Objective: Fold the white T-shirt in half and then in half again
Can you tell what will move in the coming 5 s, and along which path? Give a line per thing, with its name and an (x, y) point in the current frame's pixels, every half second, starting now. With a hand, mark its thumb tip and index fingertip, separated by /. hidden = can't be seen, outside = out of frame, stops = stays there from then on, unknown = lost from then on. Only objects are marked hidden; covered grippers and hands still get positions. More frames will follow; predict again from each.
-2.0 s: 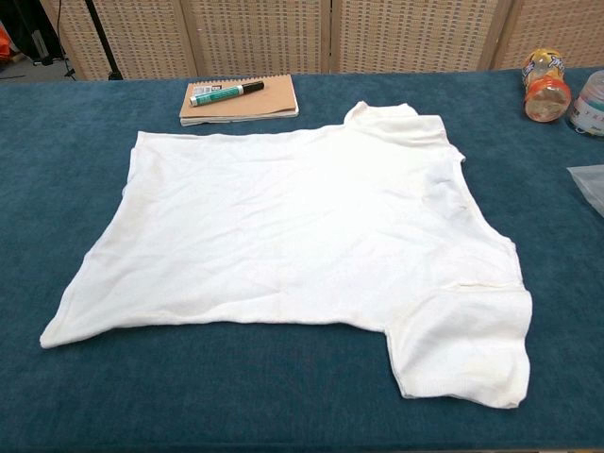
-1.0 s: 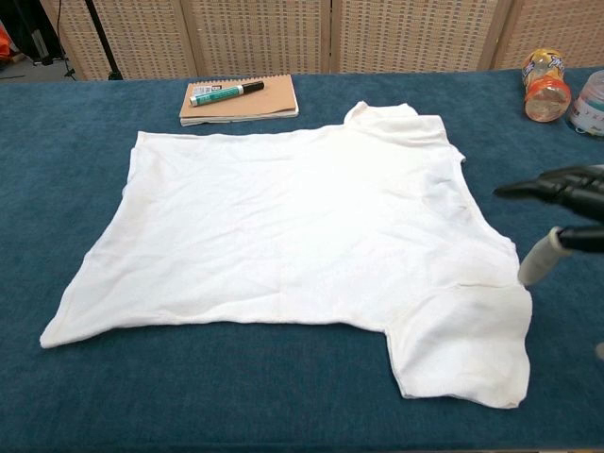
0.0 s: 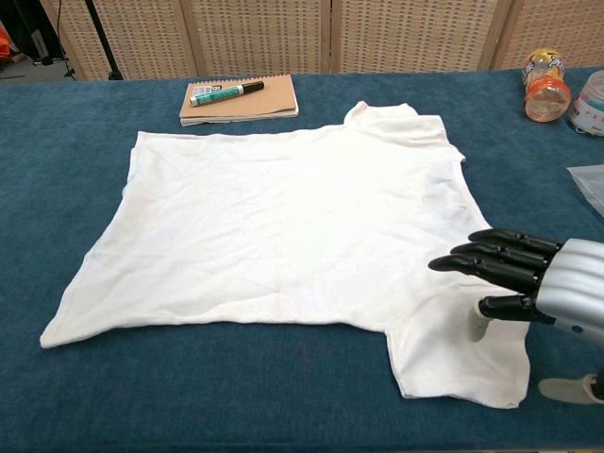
left robot hand: outside outside outside outside outside (33, 343)/(54, 288) (59, 351)/(76, 303) (65, 333)/(79, 305) (58, 301)/(69, 297) (52, 296)/(63, 292) (25, 307)/(34, 300)
right robot hand: (540, 387)/(474, 340) (512, 391)/(455, 352) (478, 340)/(459, 341) (483, 327)/(469, 342) (486, 316)/(472, 331) (491, 307)/(477, 323) (495, 298)/(481, 315) (497, 293)/(483, 309) (498, 289)/(484, 305) (498, 289)/(484, 305) (512, 309)/(495, 327)

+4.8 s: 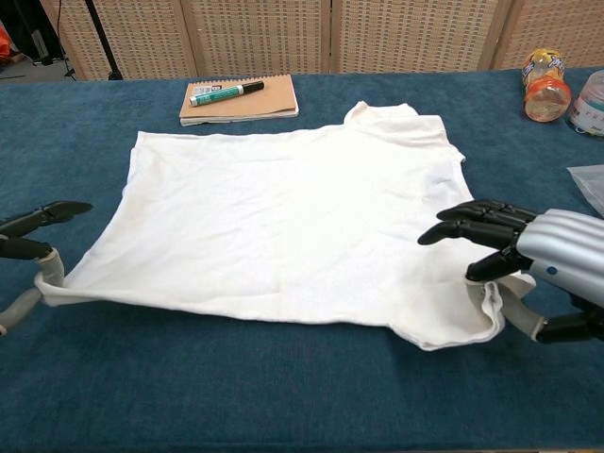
white T-shirt: (305, 231) (294, 251) (287, 287) (283, 308) (290, 276) (294, 246) (293, 232) stops
left robot hand: (42, 290)/(54, 286) (0, 334)/(4, 321) (0, 379)/(2, 362) (0, 385)/(3, 368) (15, 246)/(31, 244) (75, 173)/(86, 170) (93, 169)/(102, 165) (104, 180)/(112, 176) (101, 193)/(107, 180) (99, 204)/(104, 178) (94, 200)/(106, 149)
right robot hand: (498, 290)/(483, 305) (531, 337)/(512, 360) (572, 401)/(550, 412) (592, 409)/(570, 414) (529, 207)/(512, 230) (459, 122)/(444, 134) (462, 108)/(450, 117) (465, 116)/(454, 126) (456, 121)/(446, 129) (446, 124)/(437, 131) (437, 128)/(424, 118)

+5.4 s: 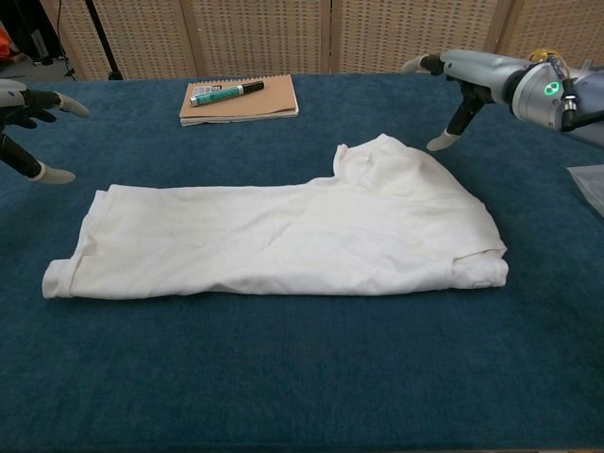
white T-shirt: (290, 231) (290, 231) (290, 231) (290, 231) (290, 231) (290, 231) (290, 231) (289, 231) (274, 226) (205, 214) (99, 196)
left robot hand: (75, 177)/(89, 116) (50, 157)/(66, 88) (36, 174)/(58, 103) (75, 187)/(98, 131) (101, 201)/(121, 158) (106, 212)/(119, 179) (105, 215)/(108, 190) (104, 209)/(103, 189) (82, 195)/(84, 174) outside outside
right robot hand: (428, 147)/(401, 71) (435, 115)/(418, 24) (582, 147)/(546, 12) outside outside outside outside outside outside outside outside

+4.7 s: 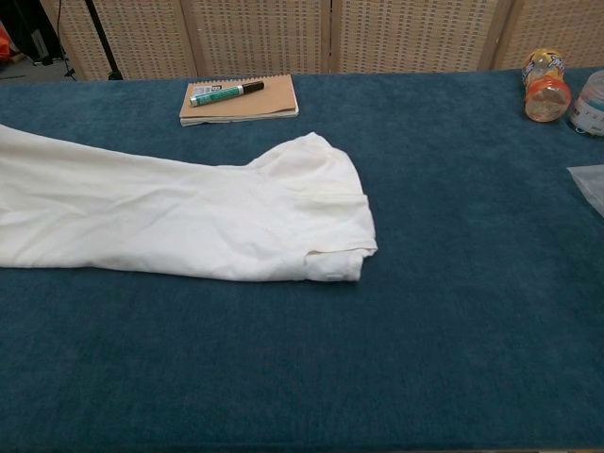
white T-shirt: (159, 207) (79, 192) (94, 190) (133, 196) (160, 200) (169, 204) stops
left robot hand: outside outside outside outside (184, 121)/(186, 107) (225, 147)/(228, 131) (224, 152)/(242, 93) (178, 154)/(205, 74) (107, 173)/(133, 118) (127, 184)/(152, 143) (131, 176)/(146, 157)

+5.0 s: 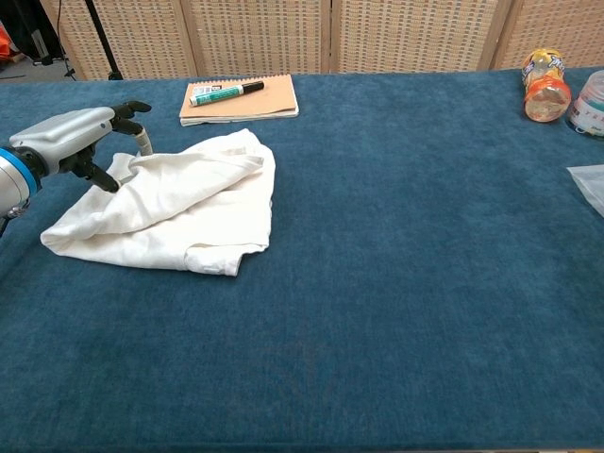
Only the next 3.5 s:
left robot hand: (131, 176)/(147, 158) (131, 166)/(134, 148) (163, 180)/(170, 162) (182, 232)/(219, 163) (172, 191)/(204, 92) (201, 204)/(230, 109) (219, 209)/(244, 115) (210, 186)/(230, 86)

